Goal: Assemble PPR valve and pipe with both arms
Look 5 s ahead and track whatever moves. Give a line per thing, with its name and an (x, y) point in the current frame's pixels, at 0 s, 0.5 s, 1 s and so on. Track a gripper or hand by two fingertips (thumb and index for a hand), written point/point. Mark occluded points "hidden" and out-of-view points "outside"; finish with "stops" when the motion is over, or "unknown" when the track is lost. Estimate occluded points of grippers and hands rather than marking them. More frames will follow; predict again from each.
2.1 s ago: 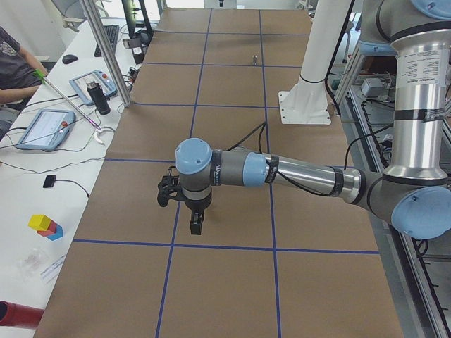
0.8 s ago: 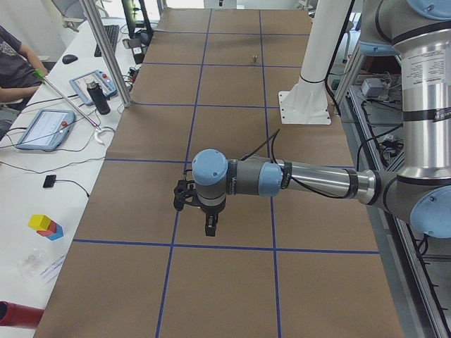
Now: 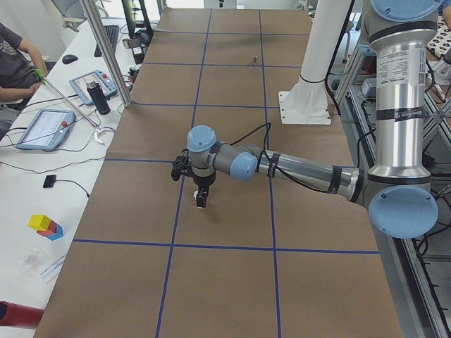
white and brass PPR valve: (200, 199) (200, 199) (200, 199) (200, 199) (200, 199) (200, 200) (200, 197) (199, 178) (197, 158) (200, 136) (205, 111)
hand on the left: (38, 83)/(41, 84) (34, 83)/(38, 85) (30, 83)/(35, 86) (19, 79)/(24, 83) (24, 75)/(29, 78) (37, 69)/(42, 71) (48, 65)/(53, 65) stops
hand on the right: (41, 77)/(43, 80) (34, 81)/(34, 86) (27, 84)/(25, 91) (14, 82)/(10, 89) (25, 76)/(24, 80) (49, 67)/(53, 69) (70, 60)/(78, 58) stops
robot's left gripper: (203, 206)/(208, 186) (199, 202)/(205, 183) (198, 201)/(205, 182) (197, 202)/(203, 184) (195, 205)/(201, 188) (195, 204)/(200, 189) (196, 201)/(199, 193) (196, 197)/(198, 190) (192, 164)/(193, 158) (206, 118)/(206, 112) (207, 95)/(206, 91)

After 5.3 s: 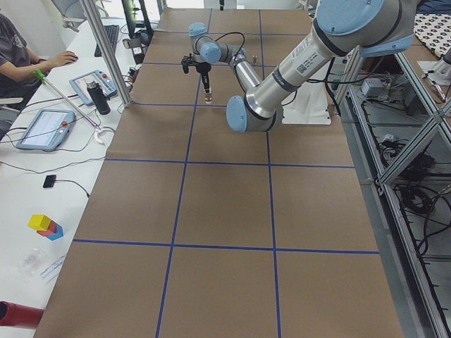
hand on the right: (70, 60)/(78, 58) (70, 60)/(78, 58) (70, 60)/(78, 58) (70, 60)/(78, 58) (70, 60)/(78, 58) (70, 60)/(78, 58) (70, 60)/(78, 58) (70, 60)/(78, 58) (58, 66)/(64, 66) (43, 75)/(46, 76) (43, 75)/(46, 76)
robot's left gripper: (208, 94)/(207, 90) (210, 95)/(210, 91) (210, 96)/(210, 93) (211, 96)/(210, 92) (211, 96)/(211, 92) (212, 96)/(211, 93) (212, 97)/(211, 93) (212, 98)/(211, 93) (212, 96)/(210, 88) (214, 100)/(213, 92) (220, 111)/(220, 100)
robot's right gripper: (222, 12)/(223, 8) (222, 13)/(223, 8) (222, 13)/(223, 8) (222, 13)/(223, 8) (222, 13)/(223, 8) (222, 13)/(223, 8) (222, 13)/(223, 8) (222, 13)/(223, 8) (223, 13)/(223, 9) (223, 26)/(223, 21) (230, 48)/(232, 43)

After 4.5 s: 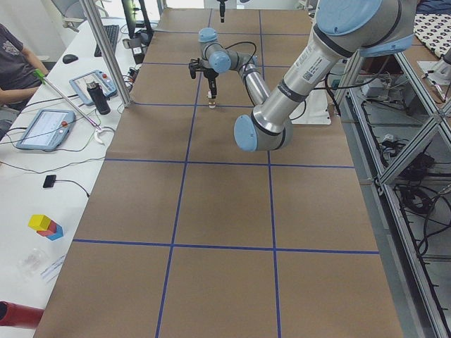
small metal pipe fitting: (254, 60) (254, 60) (254, 60) (254, 60) (254, 60) (254, 60) (254, 60) (254, 60) (254, 60) (254, 60) (245, 64)
robot's left gripper: (214, 99)/(213, 91) (220, 110)/(220, 100) (221, 112)/(221, 102) (220, 112)/(220, 102) (220, 112)/(220, 102) (220, 112)/(220, 102) (220, 112)/(220, 102) (220, 112)/(220, 102) (220, 112)/(220, 102) stops
robot's right gripper: (223, 24)/(223, 20) (229, 46)/(231, 42) (241, 53)/(244, 48) (249, 56)/(252, 49) (252, 58)/(255, 52) (252, 61)/(255, 55) (252, 62)/(255, 56) (253, 62)/(256, 57) (253, 62)/(255, 58) (254, 61)/(255, 59) (251, 59)/(252, 57)

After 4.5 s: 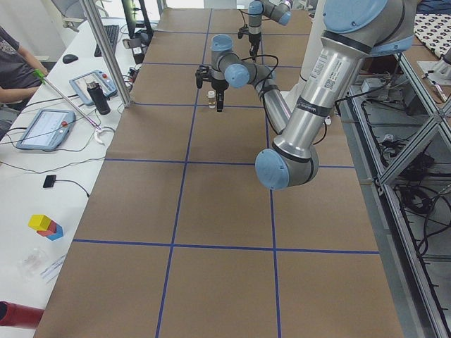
small metal pipe fitting: (254, 60) (245, 63) (236, 67) (228, 70) hidden hidden hidden hidden hidden hidden hidden
robot's left gripper: (219, 112)/(219, 102) (216, 112)/(216, 101) (210, 118)/(212, 104) (201, 142)/(206, 127) (199, 158)/(206, 143) stops
robot's right gripper: (254, 61)/(255, 59) (251, 59)/(253, 57) (239, 63)/(241, 61) (227, 70)/(229, 68) (216, 81)/(219, 78) (210, 86)/(213, 84) stops

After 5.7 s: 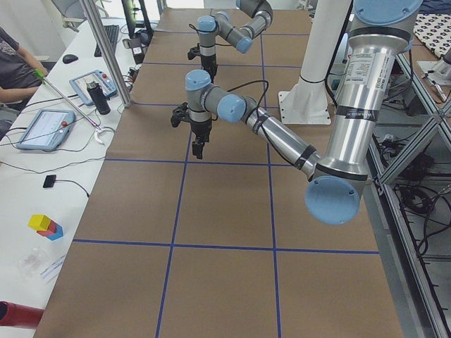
robot's left gripper: (200, 159)/(207, 143) (200, 158)/(207, 143) (200, 158)/(207, 143) (200, 158)/(207, 143) (200, 158)/(207, 143) (200, 158)/(206, 142) (194, 162)/(202, 146) (188, 189)/(198, 170) (194, 221)/(203, 198) (195, 228)/(204, 204) (194, 231)/(203, 208)
robot's right gripper: (209, 89)/(212, 86) (209, 89)/(212, 86) (209, 89)/(211, 87) (207, 91)/(210, 89) (205, 92)/(211, 86) (205, 90)/(213, 82) (212, 66)/(218, 60) (217, 40)/(219, 34) (223, 20)/(223, 14) (227, 15)/(227, 9) (227, 14)/(228, 9)

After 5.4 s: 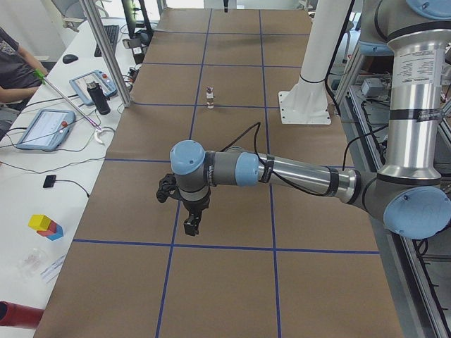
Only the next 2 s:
robot's left gripper: (195, 233)/(205, 209) (196, 232)/(205, 209) (198, 235)/(207, 211) (204, 232)/(211, 208) (204, 230)/(211, 205)

